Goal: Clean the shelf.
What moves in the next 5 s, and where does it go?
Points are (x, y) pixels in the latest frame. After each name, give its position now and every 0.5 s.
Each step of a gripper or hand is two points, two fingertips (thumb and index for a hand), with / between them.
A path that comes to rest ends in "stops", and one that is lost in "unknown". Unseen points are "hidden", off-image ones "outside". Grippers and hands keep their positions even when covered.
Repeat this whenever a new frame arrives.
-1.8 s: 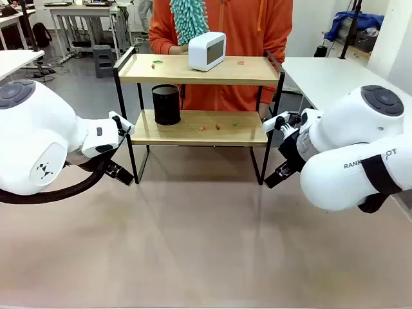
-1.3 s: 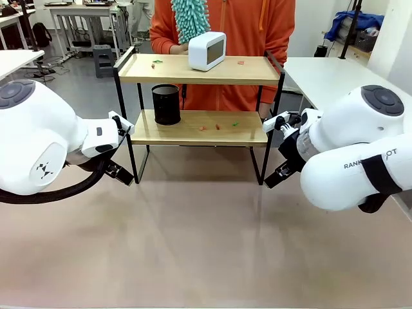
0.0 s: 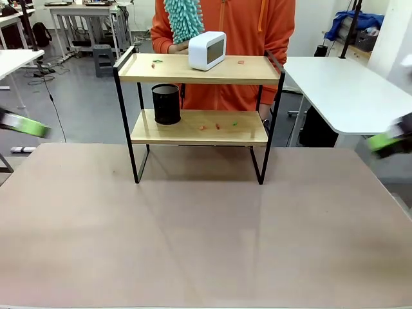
teal microfiber duster: (182, 9) (156, 10) (100, 57) (99, 59) (99, 59) (97, 58) (97, 58) (97, 57) (98, 56) (78, 47) (28, 52)
hand on the left: (182, 41)/(190, 42) (161, 32)/(171, 37) (125, 34)/(129, 45) (122, 35)/(127, 47) (122, 35)/(127, 47) (122, 36)/(127, 47) (123, 36)/(127, 47) (123, 36)/(127, 47) (118, 33)/(120, 44) outside outside
hand on the right: (259, 120)/(261, 128) (258, 120)/(261, 128) (257, 120)/(260, 128) (257, 120)/(259, 128) (257, 120)/(259, 128) (257, 120)/(260, 128) (258, 120)/(260, 128) (258, 120)/(261, 128) (258, 120)/(261, 128) (254, 120)/(256, 128) (246, 118)/(249, 126)
robot's left gripper: (47, 136)/(55, 136) outside outside outside outside (37, 38)/(50, 78) (58, 44)/(67, 76) (63, 50)/(68, 69) (68, 59)/(70, 64) (62, 59)/(63, 64) outside
robot's right gripper: (373, 157)/(369, 144) outside outside outside stops

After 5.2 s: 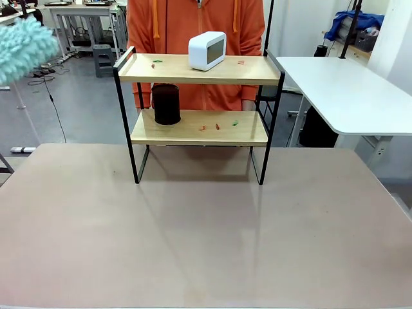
teal microfiber duster: (3, 59) (7, 97) (10, 120) (10, 120) (11, 128) (15, 150) (55, 166) (100, 159) (115, 145) (126, 134) (149, 136)
black mesh pen holder: (166, 104) (166, 104) (166, 104) (177, 91) (193, 60) (195, 34) (201, 26) (210, 18) (228, 15) (244, 15) (246, 16)
hand on the right: (243, 117)/(247, 125) (238, 115)/(241, 123) (211, 103)/(213, 117) (184, 80)/(182, 95) (198, 56)/(192, 62) (204, 26)/(197, 31) (211, 18)/(204, 22) (222, 10)/(214, 13) (240, 7)/(232, 10) (257, 7)/(248, 9) (259, 7)/(251, 10)
robot's left gripper: outside outside outside outside outside outside outside (56, 182)/(54, 184) (57, 183)/(55, 184) (92, 159)/(89, 161) (128, 157)/(124, 159)

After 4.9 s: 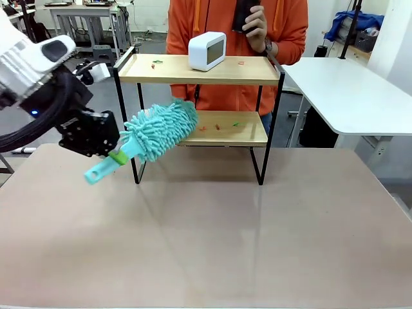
teal microfiber duster: (148, 138) (155, 131) (171, 128) (200, 134) (219, 142) (205, 159) (178, 155) (117, 126) (23, 81) (1, 86) (0, 95)
black mesh pen holder: (246, 15) (246, 17) (246, 17) (246, 17) (250, 17) (258, 17) (261, 18) (254, 19) (238, 21) (206, 57) (167, 101)
orange paper clip: (203, 128) (203, 128) (203, 128) (225, 133) (252, 150) (269, 205) stops
red paper clip: (218, 127) (218, 127) (218, 127) (230, 130) (253, 148) (265, 201) stops
green paper clip: (235, 124) (235, 124) (235, 124) (238, 124) (255, 137) (257, 175) stops
hand on the right: (259, 7)/(250, 10) (259, 8)/(251, 11) (258, 9)/(250, 13) (259, 9)/(250, 13) (263, 9)/(255, 12) (272, 10)/(263, 13) (275, 10)/(266, 13) (268, 11)/(258, 14) (251, 12)/(240, 16) (215, 51)/(204, 58) (177, 86)/(166, 98)
robot's left gripper: (123, 162)/(119, 164) (141, 150)/(137, 152) (157, 152)/(153, 153) (184, 158)/(180, 159) (203, 165)/(199, 165) (161, 181)/(157, 181) (133, 181)/(129, 181) (63, 167)/(63, 167) outside outside outside

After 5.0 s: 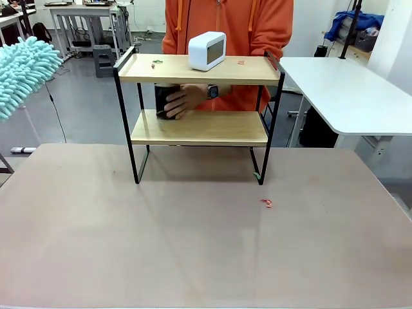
teal microfiber duster: (0, 95) (0, 95) (0, 95) (2, 58) (53, 20) (68, 9) (92, 23) (120, 40) (146, 48) (177, 54) (218, 62)
white digital clock: (207, 51) (207, 51) (208, 33) (212, 11) (207, 0) (200, 0) (200, 0) (207, 0) (217, 0) (225, 0) (229, 0)
hand on the right: (177, 86)/(166, 98) (216, 47)/(209, 50) (226, 16)/(216, 30) (223, 1)/(213, 9) (210, 1)/(201, 0) (203, 3)/(195, 0) (203, 2)/(195, 0) (211, 1)/(203, 0) (221, 1)/(213, 0) (229, 0)/(221, 0) (233, 0)/(225, 0)
robot's left gripper: outside outside outside outside (29, 22)/(27, 28) (50, 25)/(47, 30) (75, 42)/(72, 46) (112, 63)/(108, 65) (137, 72)/(132, 74) (170, 71)/(166, 73) (217, 82)/(212, 83)

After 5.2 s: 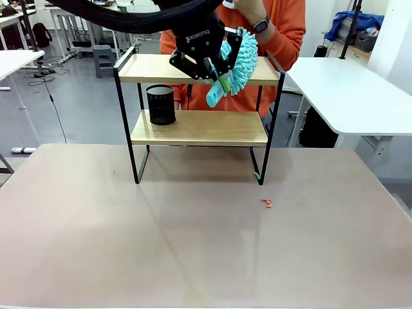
teal microfiber duster: (234, 64) (241, 70) (176, 92) (113, 91) (48, 70) (0, 65) (0, 84) (0, 84) (0, 43) (10, 22) (58, 83)
white digital clock: (230, 0) (234, 0) (235, 0) (233, 0) (229, 0) (223, 2) (216, 8) (207, 48) stops
hand on the right: (235, 0)/(227, 0) (238, 0)/(230, 0) (239, 1)/(231, 0) (236, 2)/(228, 0) (232, 3)/(224, 0) (225, 2)/(218, 2) (216, 0)/(208, 8) (185, 40)/(197, 55) (208, 71)/(216, 83) (225, 95)/(232, 105) outside
robot's left gripper: (226, 89)/(220, 90) (221, 94)/(215, 95) (118, 121)/(113, 121) (74, 125)/(71, 126) outside outside outside outside outside outside outside
robot's right gripper: outside outside outside outside outside outside outside outside outside (399, 97)/outside (355, 115)/(390, 86)

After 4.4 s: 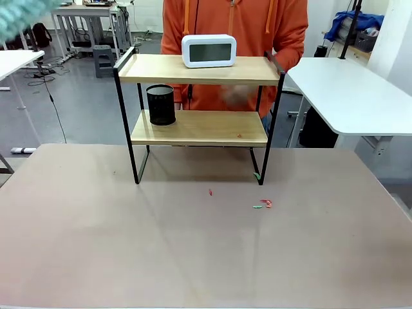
teal microfiber duster: (0, 10) (48, 71) (97, 133) (145, 142) (175, 145) (180, 136) (179, 137) (183, 136) (187, 135) (220, 110) (317, 46)
hand on the right: (225, 95)/(232, 105) outside outside outside outside outside outside outside outside outside (268, 142)/(272, 151)
robot's left gripper: outside outside outside outside (40, 140)/(45, 147) (32, 135)/(38, 142) (32, 132)/(37, 140) (32, 135)/(37, 142) (15, 104)/(50, 154) (29, 65)/(51, 111) (12, 67)/(31, 109)
robot's right gripper: outside (354, 114)/(389, 84) (365, 94)/(409, 51) (267, 106)/(285, 53) (251, 143)/(257, 105) (252, 158)/(260, 126) (263, 163)/(267, 154) (263, 163)/(266, 157) (264, 161)/(266, 157) (287, 144)/(290, 138) (397, 67)/(405, 58)

